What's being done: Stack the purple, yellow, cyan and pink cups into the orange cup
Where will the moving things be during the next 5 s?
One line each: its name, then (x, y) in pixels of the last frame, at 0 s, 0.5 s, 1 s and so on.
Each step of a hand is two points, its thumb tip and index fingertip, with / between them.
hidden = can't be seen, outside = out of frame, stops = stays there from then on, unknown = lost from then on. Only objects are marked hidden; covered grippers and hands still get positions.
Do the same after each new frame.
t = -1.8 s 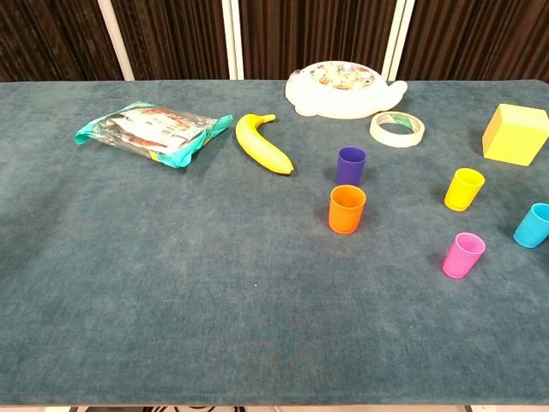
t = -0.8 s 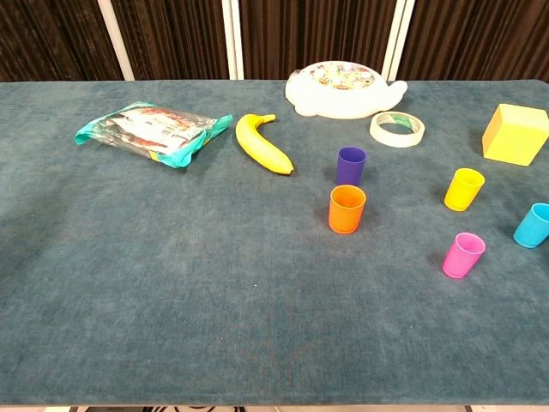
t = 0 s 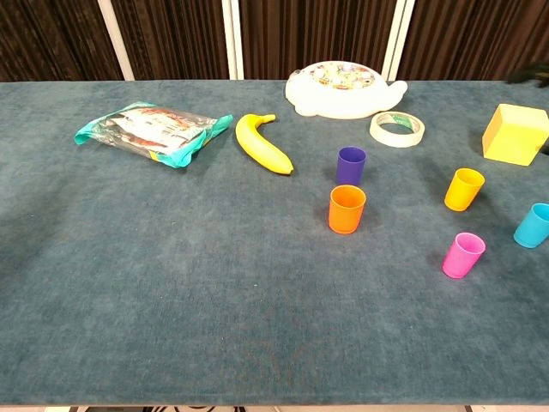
purple cup: (350, 167) (350, 167) (350, 167) (350, 167) (350, 167) (347, 163) (344, 153) (351, 145) (353, 154) (352, 168) (352, 177)
right robot hand: (542, 152)/(508, 82) (389, 130)/(367, 100) (335, 154)/(322, 127) (349, 162)/(337, 140) (353, 166)/(343, 147) (349, 163)/(340, 145) (347, 152)/(336, 134) (356, 142)/(340, 125) (358, 152)/(340, 134) (357, 167)/(340, 149) (356, 177)/(340, 158)

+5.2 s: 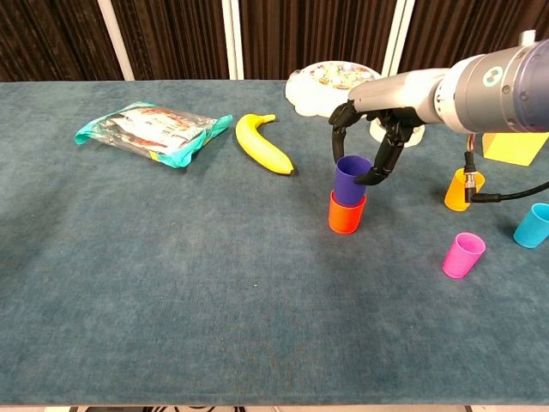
purple cup: (352, 180) (354, 188) (347, 207) stops
yellow cup: (463, 190) (463, 190) (463, 190) (463, 190) (463, 190) (463, 190) (463, 190) (458, 187) (441, 170) (391, 157) (353, 164)
right robot hand: (355, 180)/(339, 162) (360, 188)/(340, 167) (369, 172)/(335, 118) (441, 155)/(413, 107) (474, 179)/(450, 146) (480, 193)/(457, 164) (474, 192)/(459, 171) (467, 189)/(455, 168) (451, 171)/(438, 150) (402, 157)/(388, 135) (363, 165)/(350, 141)

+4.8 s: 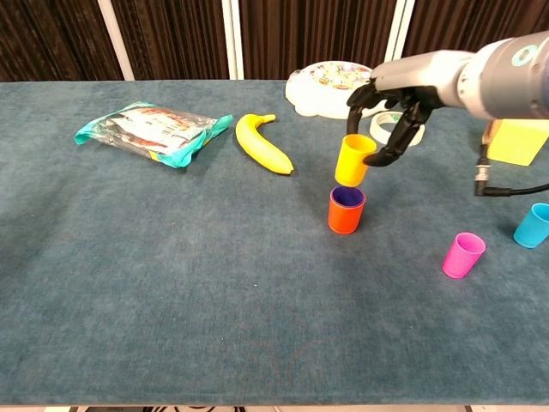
yellow cup: (354, 160) (351, 170) (357, 177) (359, 186) (349, 202) stops
right robot hand: (365, 161)/(352, 136) (361, 172)/(348, 148) (366, 178)/(354, 155) (368, 188)/(355, 165) (379, 201)/(350, 136) (475, 182)/(435, 106) (536, 206)/(493, 138) (544, 231)/(507, 178) (543, 232)/(519, 193) (545, 229)/(526, 201) (545, 230)/(531, 205)

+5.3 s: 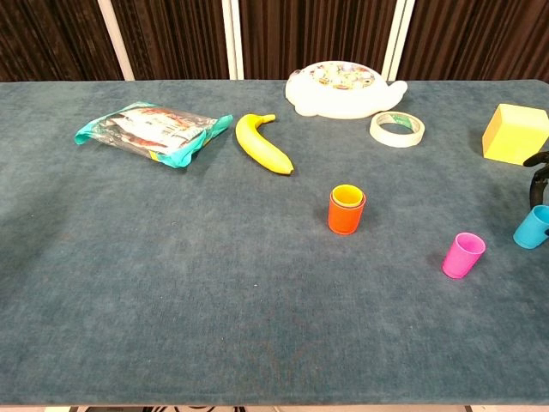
cyan cup: (534, 227) (515, 195) (425, 158) (358, 166) (348, 173) (362, 181) (352, 186) (347, 204) stops
right robot hand: (545, 232)/(535, 209) (525, 200)/(514, 176) (435, 159)/(424, 135) (366, 167)/(357, 144) (355, 174)/(347, 151) (370, 182)/(362, 159) (369, 188)/(354, 163) (382, 185)/(353, 137) (461, 215)/(422, 170) (491, 252)/(451, 207) (483, 263)/(456, 230)

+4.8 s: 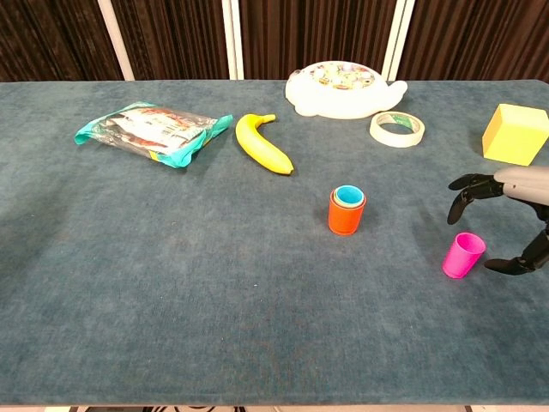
pink cup: (463, 255) (463, 255) (463, 255) (463, 253) (436, 216) (388, 172) (361, 172) (360, 179) (347, 198) (347, 203) (347, 203)
right robot hand: (486, 264)/(450, 223) (479, 262)/(458, 236) (473, 265)/(452, 239) (470, 263)/(452, 240) (442, 224)/(426, 203) (393, 176)/(378, 160) (363, 175)/(352, 160) (361, 184)/(351, 168) (364, 192)/(336, 154) (408, 181)/(379, 109) (547, 189)/(530, 106)

